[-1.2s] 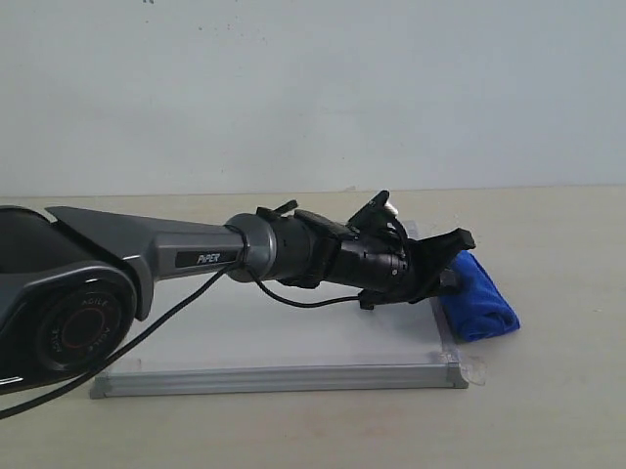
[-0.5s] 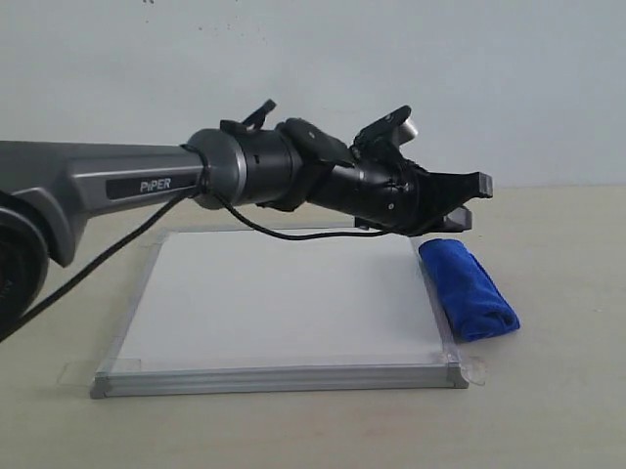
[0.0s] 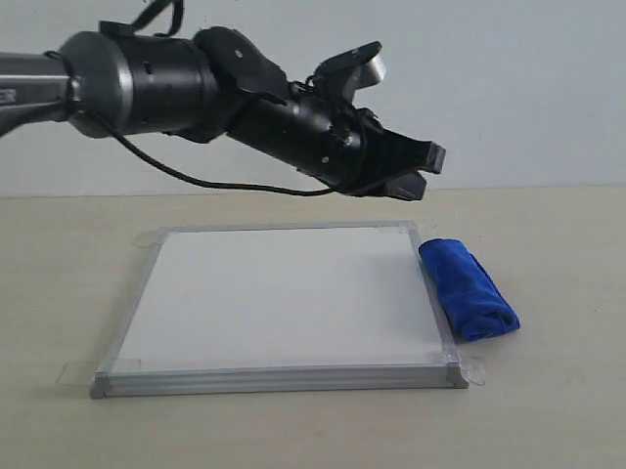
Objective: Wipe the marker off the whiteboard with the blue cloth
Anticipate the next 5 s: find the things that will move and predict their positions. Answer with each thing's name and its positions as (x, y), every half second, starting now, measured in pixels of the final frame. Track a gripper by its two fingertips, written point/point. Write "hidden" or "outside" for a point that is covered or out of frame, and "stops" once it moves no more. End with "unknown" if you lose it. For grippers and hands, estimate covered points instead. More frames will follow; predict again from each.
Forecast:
robot's left gripper: (427, 187)/(431, 187) (274, 147)/(277, 147) outside outside outside outside outside stops

